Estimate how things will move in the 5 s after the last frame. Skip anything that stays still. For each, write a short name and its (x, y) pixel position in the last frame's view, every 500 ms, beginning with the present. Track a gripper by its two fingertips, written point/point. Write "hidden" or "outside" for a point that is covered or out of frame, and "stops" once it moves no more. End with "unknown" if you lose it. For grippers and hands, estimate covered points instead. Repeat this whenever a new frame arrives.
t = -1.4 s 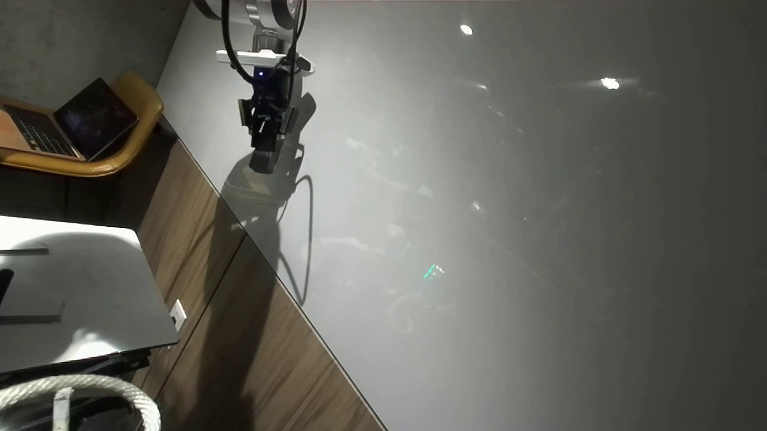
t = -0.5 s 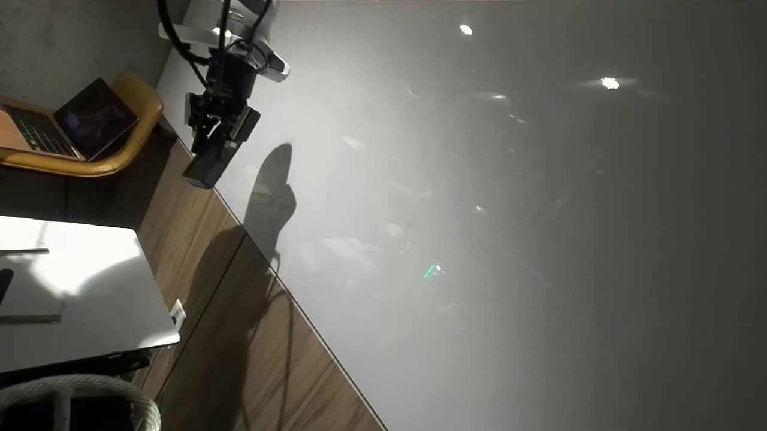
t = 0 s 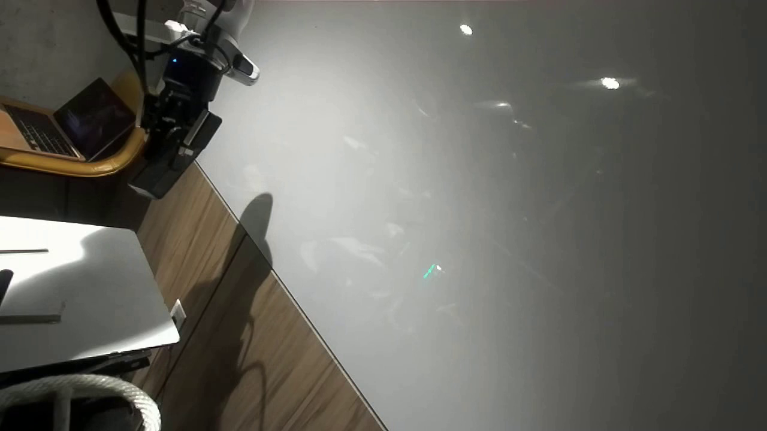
black rectangular eraser: (164, 164) (154, 187) (144, 210) (134, 230) (123, 239) (112, 246) (107, 247) (103, 248) (101, 249) (110, 250) (113, 256)
gripper: (174, 169)/(151, 161) (135, 192)/(116, 178) (146, 223)/(130, 206) (140, 238)/(125, 220) (126, 245)/(112, 226) (115, 253)/(101, 234) (106, 256)/(93, 236) (104, 256)/(92, 236) (104, 257)/(92, 236) (112, 256)/(100, 236) (120, 262)/(107, 242)

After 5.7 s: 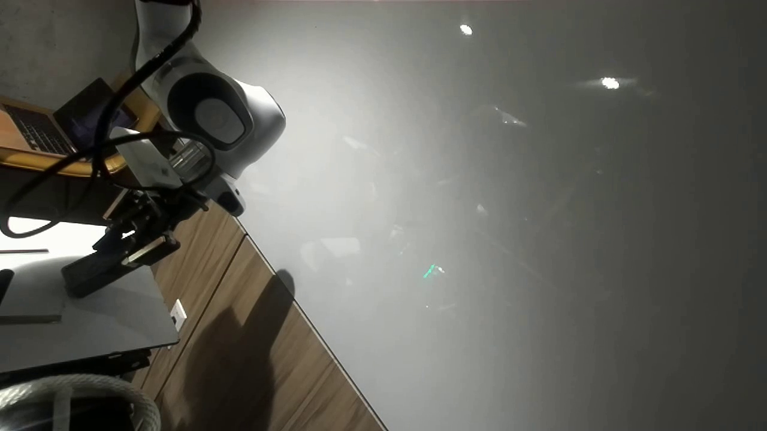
black rectangular eraser: (108, 266) (111, 264) (123, 272) stops
gripper: (111, 274)/(99, 253) (118, 277)/(100, 247) (122, 278)/(101, 241) (127, 278)/(104, 241) (127, 278)/(102, 243) (120, 280)/(92, 247) (120, 279)/(95, 255) (121, 277)/(94, 252) (139, 271)/(108, 243) (176, 227)/(142, 203) (194, 181)/(159, 159)

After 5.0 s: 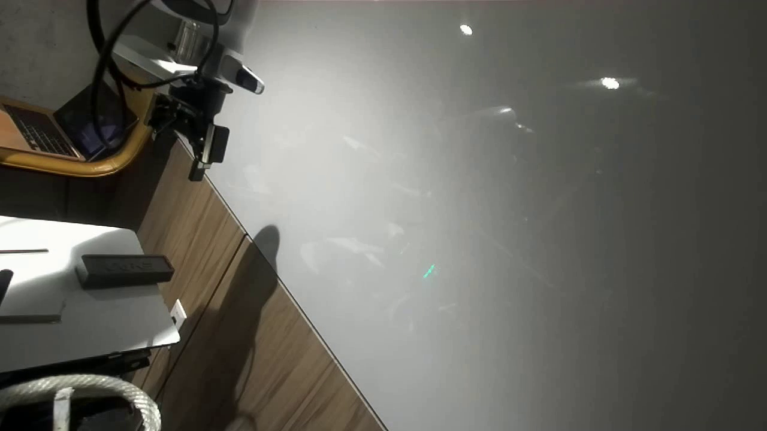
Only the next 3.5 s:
gripper: (194, 181)/(159, 159) (185, 164)/(150, 142) stops

